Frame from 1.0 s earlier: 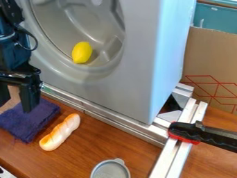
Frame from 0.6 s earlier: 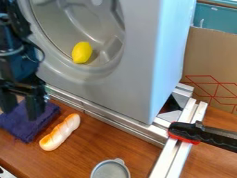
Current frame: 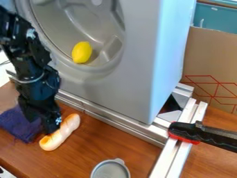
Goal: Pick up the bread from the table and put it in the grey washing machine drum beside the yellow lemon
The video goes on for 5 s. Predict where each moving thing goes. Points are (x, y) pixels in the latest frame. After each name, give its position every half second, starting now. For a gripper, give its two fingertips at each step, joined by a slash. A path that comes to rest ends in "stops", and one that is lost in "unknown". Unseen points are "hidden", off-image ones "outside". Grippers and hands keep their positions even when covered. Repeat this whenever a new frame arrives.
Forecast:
toy bread loaf: (60, 132) (60, 132) (60, 132) (60, 132) (57, 118) (54, 101) (51, 75) (42, 55) (46, 49) (61, 43) (73, 41)
black robot gripper: (31, 120)/(51, 132) (37, 122)/(55, 134) (44, 126)/(61, 138) (48, 130)/(66, 142) (47, 117)/(65, 128) (46, 99)/(62, 109) (43, 74)/(59, 84) (35, 55)/(50, 64) (39, 49)/(54, 59) (54, 43)/(70, 51) (67, 40)/(83, 47)

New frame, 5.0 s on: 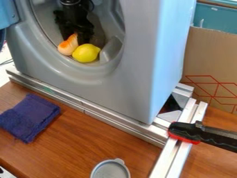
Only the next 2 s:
toy bread loaf: (73, 41) (73, 45) (65, 45) (73, 52) (73, 52)
black robot gripper: (67, 40)/(83, 47) (65, 43)/(83, 49) (48, 40)/(68, 46) (18, 43)/(39, 49) (0, 48)/(22, 54)

